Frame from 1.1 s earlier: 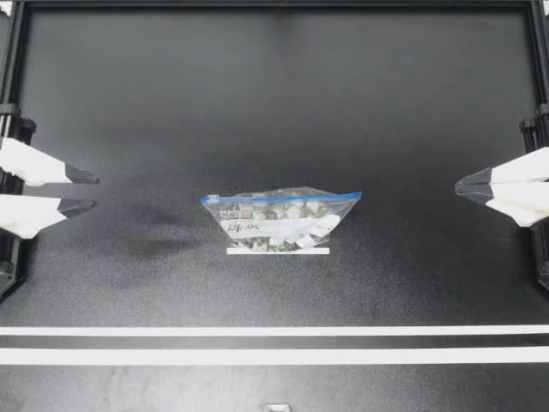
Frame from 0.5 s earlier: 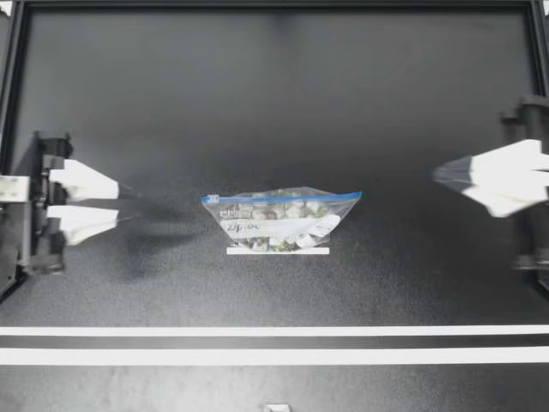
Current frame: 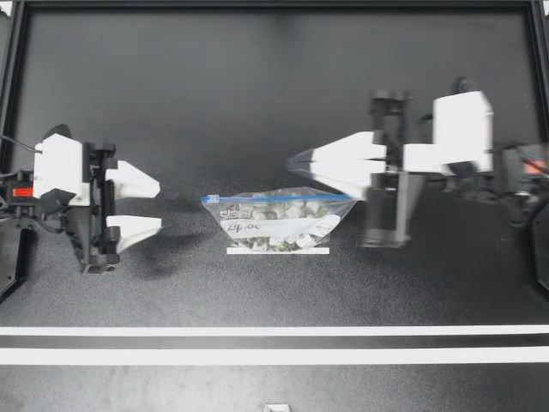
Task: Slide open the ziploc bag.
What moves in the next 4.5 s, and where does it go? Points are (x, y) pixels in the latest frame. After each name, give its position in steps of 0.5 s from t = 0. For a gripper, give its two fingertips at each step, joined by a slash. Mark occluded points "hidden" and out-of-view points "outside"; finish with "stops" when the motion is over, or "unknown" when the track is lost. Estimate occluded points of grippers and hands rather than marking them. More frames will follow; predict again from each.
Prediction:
left gripper: (178, 197)/(178, 223) (214, 192)/(216, 221) (215, 198)/(216, 213) (215, 202)/(215, 206) (215, 203)/(215, 207) (215, 204)/(215, 209) (215, 205)/(215, 209) (215, 202)/(216, 211) (213, 190)/(214, 215) (214, 182)/(214, 211)
right gripper: (287, 161)/(287, 167) (212, 163)/(211, 194) (210, 177)/(210, 203) (217, 189)/(218, 210) (260, 192)/(261, 207) (303, 195)/(304, 205) (341, 197)/(341, 203) (353, 196)/(353, 203) (348, 192)/(348, 205) (329, 186)/(329, 206)

